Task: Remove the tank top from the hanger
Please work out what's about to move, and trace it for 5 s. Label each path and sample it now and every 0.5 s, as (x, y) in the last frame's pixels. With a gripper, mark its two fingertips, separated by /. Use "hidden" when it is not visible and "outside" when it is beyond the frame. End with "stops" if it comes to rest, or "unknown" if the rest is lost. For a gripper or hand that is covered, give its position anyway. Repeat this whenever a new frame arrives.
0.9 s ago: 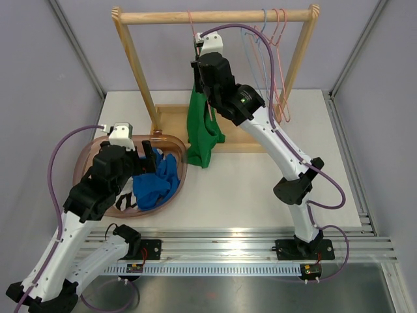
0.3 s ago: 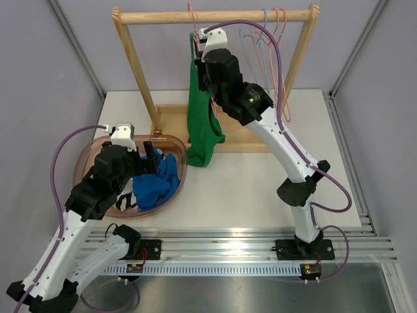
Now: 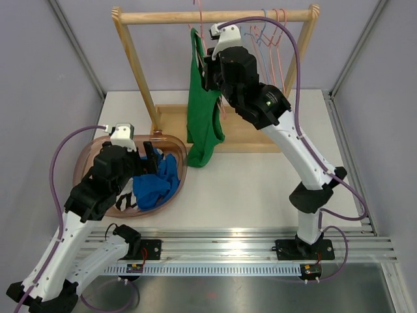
green tank top: (203, 112) (217, 130) (237, 149) (249, 171) (246, 177) (243, 181) (243, 191) (241, 207) (235, 208) stops
pink wire hanger: (208, 64) (224, 92) (245, 121) (257, 141) (261, 147) (258, 147) (250, 133) (247, 102) (259, 85) (253, 65) (252, 67)
robot's left gripper: (131, 155)/(157, 155) (138, 143)/(161, 143) (178, 113)/(202, 122) (203, 108)/(222, 119) (211, 113)/(211, 113) (176, 112)/(176, 112) (204, 140)/(204, 140) (224, 186)/(224, 186) (197, 174)/(214, 186) (174, 171)/(196, 181) (169, 173)/(191, 183)
robot's right gripper: (207, 67)/(207, 67) (224, 94)/(225, 94) (249, 128)/(250, 128) (259, 150)/(259, 150) (260, 154)/(260, 154) (269, 171)/(269, 170) (260, 160)/(260, 160) (250, 130)/(250, 129) (258, 105)/(258, 105) (249, 71)/(250, 71) (251, 68)/(253, 68)

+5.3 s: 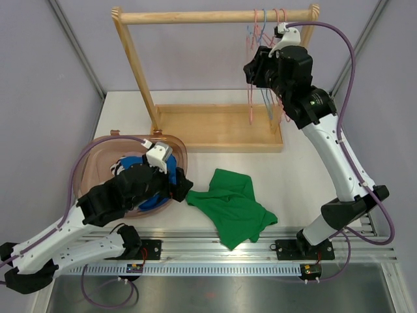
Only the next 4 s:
green tank top: (235, 208) (235, 208) (238, 209) (242, 209) (208, 159) (152, 164) (111, 180) (108, 179) (106, 177)
robot's left gripper: (171, 173)/(193, 183) (200, 179)/(220, 190) (222, 203)/(239, 218) (234, 213)/(234, 213) (199, 158)/(200, 158) (114, 145)/(116, 144) (99, 161)/(125, 149) (83, 172)/(112, 163) (81, 184)/(110, 176)
robot's right gripper: (246, 68)/(256, 69) (261, 72)/(287, 71) (279, 122)/(303, 115) (278, 136)/(299, 124) (279, 139)/(300, 126) (274, 135)/(296, 124) (279, 133)/(305, 132) (301, 152)/(330, 154) (311, 171)/(340, 173)

